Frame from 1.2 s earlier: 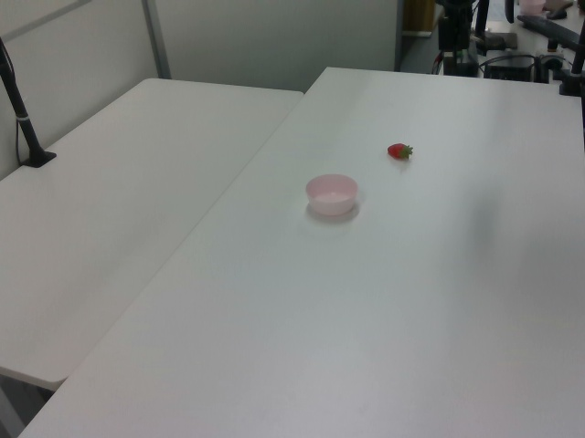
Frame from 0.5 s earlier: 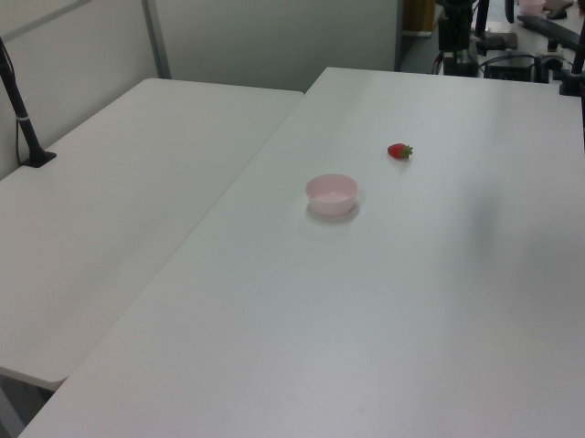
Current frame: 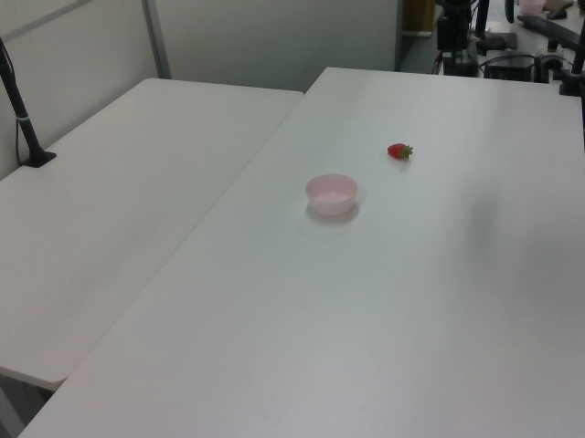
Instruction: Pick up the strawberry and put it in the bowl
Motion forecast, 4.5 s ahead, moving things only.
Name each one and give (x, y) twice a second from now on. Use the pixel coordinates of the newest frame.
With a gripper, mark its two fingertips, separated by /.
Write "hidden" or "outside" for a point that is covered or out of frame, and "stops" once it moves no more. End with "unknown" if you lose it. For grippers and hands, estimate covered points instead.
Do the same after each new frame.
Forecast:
red strawberry: (399, 151) (399, 151) (399, 151) (399, 151) (398, 151) (386, 146) (364, 155) (345, 179) (333, 193) (327, 196)
gripper: (461, 50)/(449, 67) (447, 55)/(429, 71) (421, 105)/(397, 119) (409, 138)/(387, 150) (407, 148)/(393, 156) (396, 141)/(385, 148) (367, 154)/(355, 161) (347, 168)/(335, 175) (353, 155)/(329, 170) (392, 108)/(372, 129)

